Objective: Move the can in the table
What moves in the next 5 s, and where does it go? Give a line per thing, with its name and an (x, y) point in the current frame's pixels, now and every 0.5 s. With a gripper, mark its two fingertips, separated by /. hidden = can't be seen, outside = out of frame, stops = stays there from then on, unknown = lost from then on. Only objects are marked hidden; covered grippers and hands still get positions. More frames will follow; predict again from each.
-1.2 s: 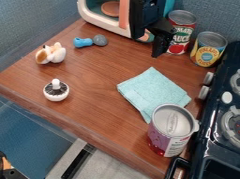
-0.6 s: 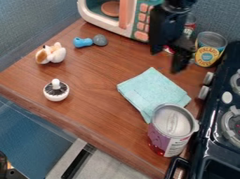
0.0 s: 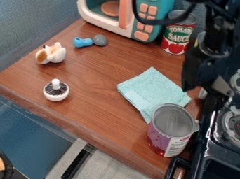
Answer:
purple cherry can: (171, 130) (171, 131) (162, 134) (153, 135) (146, 135) (137, 131) (112, 118) (95, 107) (83, 100) (72, 95) (66, 92)
toy mushroom: (56, 91) (56, 91) (56, 91) (56, 91) (56, 91) (56, 91) (56, 91) (56, 91) (52, 89) (46, 87) (43, 86)
black robot gripper: (206, 115)/(214, 109) (201, 140)/(209, 134) (188, 142)/(195, 137) (177, 144)/(184, 137) (170, 146)/(175, 136) (159, 145)/(163, 134) (133, 129)/(135, 118) (118, 111)/(115, 99) (108, 96)/(102, 83) (98, 82)/(90, 68) (92, 73)/(83, 59)

